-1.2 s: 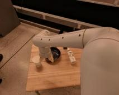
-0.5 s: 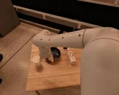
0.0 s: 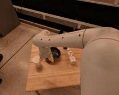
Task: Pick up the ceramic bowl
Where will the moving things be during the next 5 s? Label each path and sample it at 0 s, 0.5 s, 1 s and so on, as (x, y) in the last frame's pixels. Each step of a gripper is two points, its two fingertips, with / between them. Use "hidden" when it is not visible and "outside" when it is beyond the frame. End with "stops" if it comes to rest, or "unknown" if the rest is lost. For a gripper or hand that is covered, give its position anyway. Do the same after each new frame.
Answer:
robot gripper: (41, 62)/(53, 62) (40, 60)/(52, 60) (40, 59)/(52, 59) (39, 56)/(52, 56) (40, 55)/(53, 55) (44, 54)/(56, 54) (50, 49)/(61, 51) (48, 44)/(57, 47) (44, 45)/(55, 47) (39, 48)/(49, 49) (36, 52)/(46, 51)

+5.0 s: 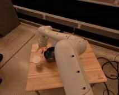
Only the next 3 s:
black ceramic bowl: (52, 54) (52, 54) (52, 54) (50, 54) (48, 52) (46, 48) (45, 48)
robot gripper: (36, 52)/(46, 51) (37, 50)/(47, 49) (38, 54)/(48, 53) (40, 54)/(45, 53) (41, 53)/(43, 52) (41, 49)/(42, 48) (40, 50)/(42, 48)

